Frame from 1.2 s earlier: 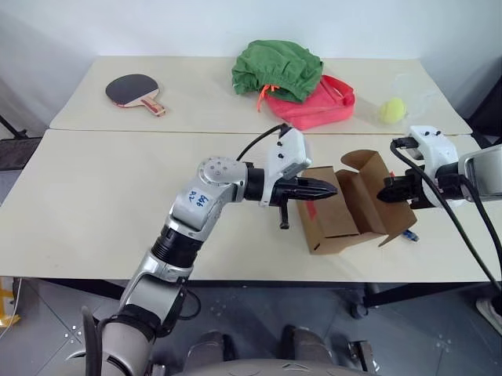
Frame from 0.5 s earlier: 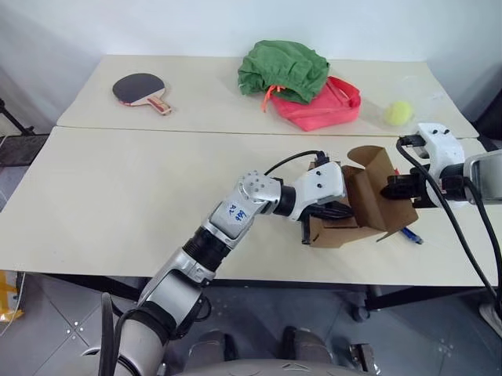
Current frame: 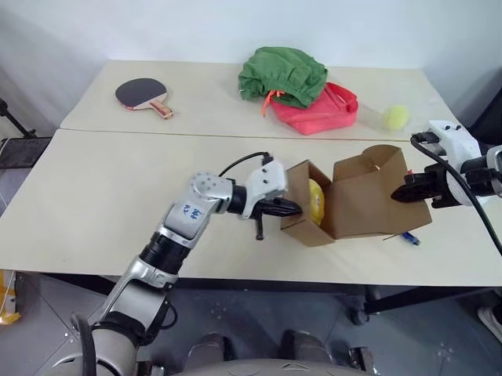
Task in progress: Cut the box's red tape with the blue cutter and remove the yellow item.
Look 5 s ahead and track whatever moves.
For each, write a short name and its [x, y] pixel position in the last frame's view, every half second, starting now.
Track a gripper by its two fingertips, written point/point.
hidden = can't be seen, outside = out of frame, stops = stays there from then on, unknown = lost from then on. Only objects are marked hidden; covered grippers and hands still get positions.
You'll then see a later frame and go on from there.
brown cardboard box: [355, 197] [343, 204] [333, 209] [328, 212] [328, 212] [328, 212] [327, 208] [325, 207] [333, 208] stops
yellow plush toy: [311, 202] [298, 211] [291, 217] [291, 217] [291, 217] [294, 218] [292, 212] [288, 211] [297, 212] stops
left gripper: [302, 211]/[300, 208] [271, 216]/[267, 207] [212, 224]/[204, 205] [186, 226]/[182, 194] [279, 214]/[284, 181] [296, 223]/[302, 204] [299, 214]/[303, 207] [299, 144]/[300, 140] [294, 204]/[299, 183] [298, 222]/[304, 206] [294, 216]/[300, 208]
right gripper: [391, 197]/[393, 193] [372, 203]/[374, 200] [367, 208]/[376, 192] [381, 225]/[395, 182] [379, 251]/[392, 201] [366, 250]/[388, 203] [362, 247]/[385, 200] [362, 237]/[385, 195] [360, 233]/[379, 190] [350, 245]/[366, 199] [350, 241]/[367, 195]

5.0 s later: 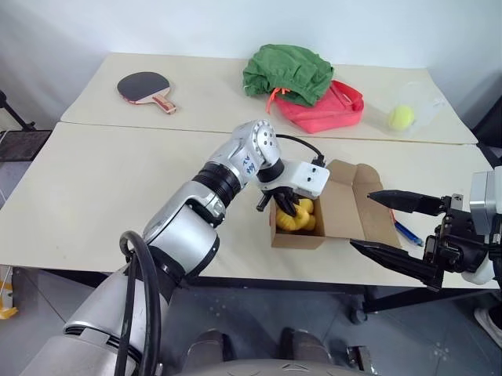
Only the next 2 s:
brown cardboard box: [331, 208] [315, 198] [308, 192] stops
yellow plush toy: [294, 212] [260, 157] [208, 151] [159, 190] [154, 191]
left gripper: [294, 216]/[300, 208] [257, 161]/[257, 153] [207, 152]/[200, 144] [150, 201]/[134, 187] [115, 224]/[89, 198]
right gripper: [350, 241]/[367, 195] [333, 237]/[348, 192] [312, 237]/[325, 192] [302, 241]/[314, 195] [317, 247]/[328, 201]

